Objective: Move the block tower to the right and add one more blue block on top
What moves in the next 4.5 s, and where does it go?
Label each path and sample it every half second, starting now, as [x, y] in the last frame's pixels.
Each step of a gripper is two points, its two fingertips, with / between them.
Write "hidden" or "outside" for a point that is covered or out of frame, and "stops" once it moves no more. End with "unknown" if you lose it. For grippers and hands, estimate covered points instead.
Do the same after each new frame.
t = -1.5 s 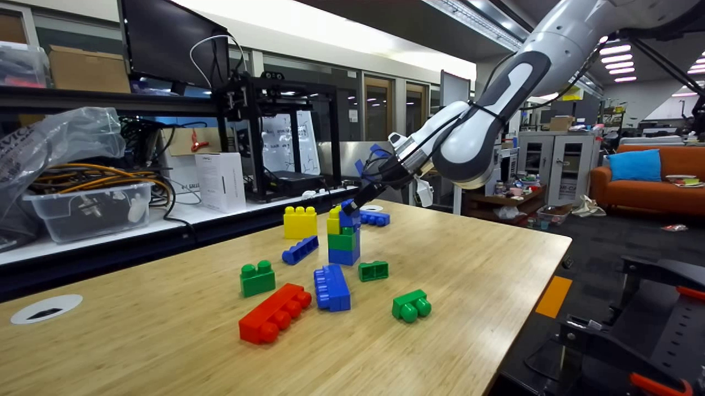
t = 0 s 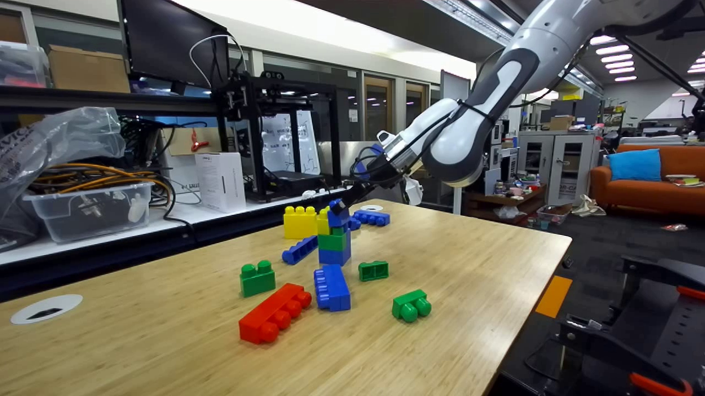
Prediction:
gripper: [342, 206]/[334, 211] [342, 208]/[334, 213] [347, 212]/[340, 219] [347, 212]/[340, 219] [347, 206]/[338, 217] [353, 174]/[345, 186] [363, 158]/[359, 171] [363, 156]/[364, 165] [374, 147]/[382, 150] [379, 135]/[374, 132]

